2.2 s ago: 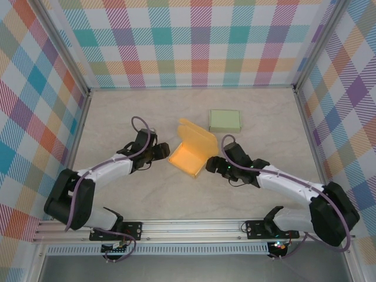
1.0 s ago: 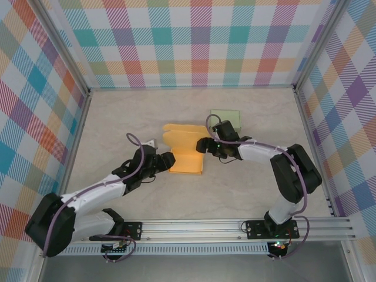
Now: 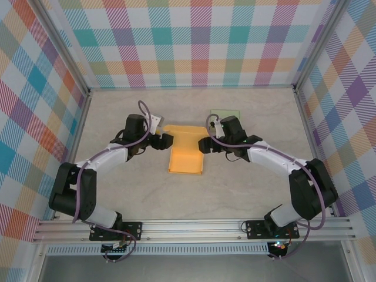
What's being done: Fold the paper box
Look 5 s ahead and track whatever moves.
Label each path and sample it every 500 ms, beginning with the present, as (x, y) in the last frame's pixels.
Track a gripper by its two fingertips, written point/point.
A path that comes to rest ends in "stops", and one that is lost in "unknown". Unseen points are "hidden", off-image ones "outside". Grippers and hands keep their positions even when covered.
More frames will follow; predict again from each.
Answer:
orange paper box: (186, 149) (186, 149) (186, 147) (189, 144) (187, 131) (187, 133) (186, 136) (185, 141) (184, 149) (187, 152) (190, 152)
robot's left gripper: (159, 132)/(172, 137) (163, 133)/(172, 137) (166, 136)/(168, 137) (173, 133)/(173, 133) (169, 125)/(169, 125) (171, 128)/(171, 128) (168, 135)/(169, 135) (169, 139)/(170, 139) (169, 150)/(169, 150) (173, 153)/(173, 153) (176, 146)/(176, 146)
robot's right gripper: (201, 145)/(215, 142) (198, 142)/(210, 139) (202, 141)/(208, 139) (201, 137)/(205, 136) (196, 120)/(201, 120) (196, 124)/(201, 123) (194, 132)/(198, 132) (196, 136)/(199, 136) (194, 142)/(198, 141) (195, 145)/(202, 143) (197, 144)/(207, 142)

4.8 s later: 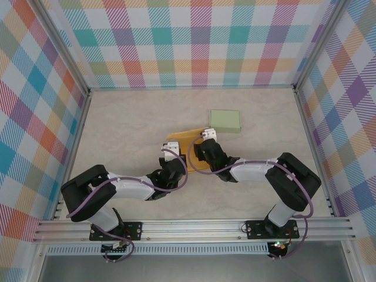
orange paper box: (190, 152) (191, 152) (195, 150) (199, 149) (201, 149) (202, 149) (203, 148) (195, 140) (188, 132) (187, 134) (186, 136)
robot's left gripper: (176, 147)/(176, 147) (178, 146)/(178, 146) (180, 146)/(180, 146) (174, 145)/(185, 146) (176, 144)/(184, 146) (177, 144)/(184, 146) (182, 143)/(182, 143) (181, 135)/(181, 135) (173, 122)/(173, 122) (170, 128)/(170, 128) (169, 136)/(169, 136)
robot's right gripper: (197, 144)/(205, 142) (196, 145)/(210, 144) (198, 142)/(217, 140) (210, 140)/(224, 137) (212, 138)/(224, 133) (211, 136)/(219, 131) (212, 134)/(215, 132) (212, 134)/(212, 133) (202, 119)/(203, 119) (198, 122)/(200, 121) (198, 131)/(200, 131)

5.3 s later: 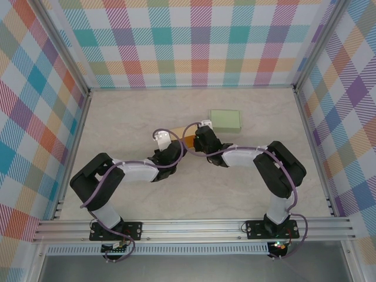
orange paper box: (185, 138) (184, 140) (183, 140) (184, 141) (182, 143) (180, 145) (180, 146) (180, 146) (179, 146) stops
robot's left gripper: (168, 142)/(168, 142) (155, 149)/(176, 145) (145, 156)/(166, 152) (140, 135)/(163, 131) (151, 138)/(172, 135) (153, 148)/(169, 144) (154, 149)/(168, 145) (153, 148)/(162, 144) (155, 150)/(162, 146) (153, 149)/(158, 145) (146, 144)/(155, 139)
robot's right gripper: (199, 137)/(201, 136) (200, 140)/(203, 140) (200, 143)/(211, 141) (196, 131)/(216, 126) (193, 129)/(209, 127) (195, 141)/(209, 140) (192, 137)/(205, 139) (189, 135)/(201, 139) (187, 137)/(197, 142) (182, 138)/(188, 143) (183, 139)/(187, 143)

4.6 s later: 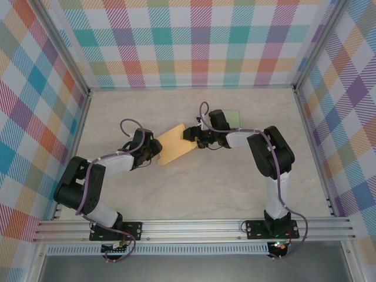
orange paper box: (176, 144) (176, 145) (180, 144) (182, 146) (183, 145) (184, 144) (184, 144) (184, 144) (184, 145) (186, 150) (188, 155)
robot's left gripper: (153, 149)/(158, 146) (143, 141)/(154, 136) (151, 146)/(169, 154) (165, 151)/(178, 170) (165, 148)/(174, 161) (168, 154)/(172, 159) (167, 152)/(173, 162) (166, 152)/(172, 167) (168, 149)/(173, 159) (170, 153)/(173, 160) (172, 161)/(174, 167)
robot's right gripper: (181, 138)/(188, 142) (183, 139)/(187, 143) (189, 139)/(192, 144) (191, 140)/(195, 146) (192, 141)/(195, 148) (192, 142)/(195, 149) (192, 144)/(195, 149) (192, 144)/(195, 150) (192, 143)/(195, 149) (192, 143)/(197, 151) (199, 140)/(205, 152)

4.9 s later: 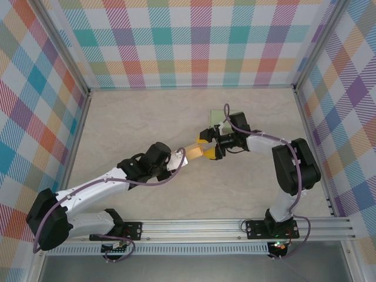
robot's left gripper: (171, 159)/(174, 165) (174, 165)/(176, 170) (176, 156)/(180, 168) (175, 145)/(180, 163) (167, 146)/(178, 165) (172, 146)/(182, 163) (176, 147)/(183, 160) (176, 148)/(183, 160) (181, 149)/(185, 156) (182, 150)/(185, 157) (184, 153)/(186, 160)
robot's right gripper: (197, 141)/(203, 153) (211, 137)/(219, 145) (214, 140)/(223, 142) (209, 146)/(219, 144) (202, 144)/(212, 140) (201, 147)/(207, 143) (200, 148)/(206, 146) (201, 147)/(207, 145) (203, 146)/(208, 144) (203, 143)/(206, 142) (205, 141)/(212, 136)

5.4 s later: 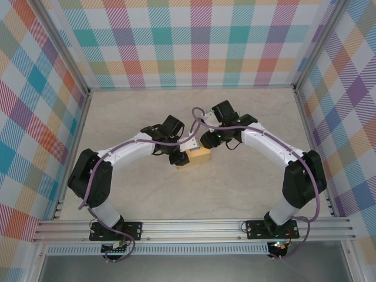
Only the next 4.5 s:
robot's left gripper: (185, 153)/(187, 160) (184, 151)/(186, 159) (183, 151)/(186, 159) (183, 151)/(186, 159) (182, 150)/(185, 159) (181, 149)/(185, 159) (175, 137)/(184, 153) (158, 138)/(169, 145) (162, 144)/(174, 150) (168, 146)/(176, 150)

